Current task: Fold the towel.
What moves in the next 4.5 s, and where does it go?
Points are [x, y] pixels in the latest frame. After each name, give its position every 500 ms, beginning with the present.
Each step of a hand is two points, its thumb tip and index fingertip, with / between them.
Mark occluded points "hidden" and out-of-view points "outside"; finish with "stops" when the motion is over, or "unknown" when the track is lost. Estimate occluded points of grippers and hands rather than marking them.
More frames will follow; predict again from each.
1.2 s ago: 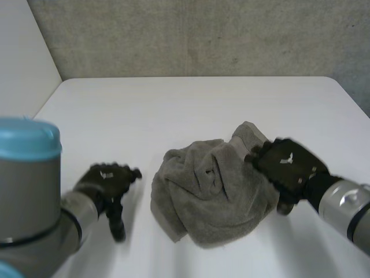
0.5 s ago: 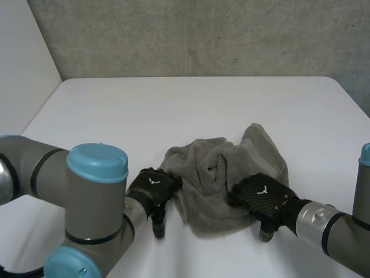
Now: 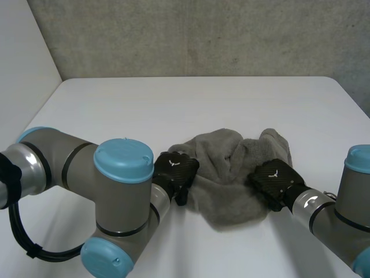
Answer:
gray towel: [228, 177] [238, 160] [219, 144] [175, 95] [203, 164] [203, 165] [202, 166] [201, 165] [208, 146] [220, 148]
left five-fingered robot hand: [181, 202]/[193, 175] [165, 168]/[172, 133] [97, 91]/[102, 75] [52, 29]/[57, 19] [83, 106]/[87, 94] [89, 113]/[93, 102] [95, 120]/[99, 109] [97, 122]/[101, 109] [67, 101]/[71, 88] [47, 101]/[54, 91]
right five-fingered robot hand: [275, 208]/[249, 182] [297, 151]/[285, 129] [303, 126]/[285, 109] [280, 93]/[257, 69] [294, 190]/[256, 160] [296, 211]/[268, 180] [297, 232]/[279, 200] [307, 213]/[291, 192] [347, 139]/[336, 124] [369, 96]/[361, 84]

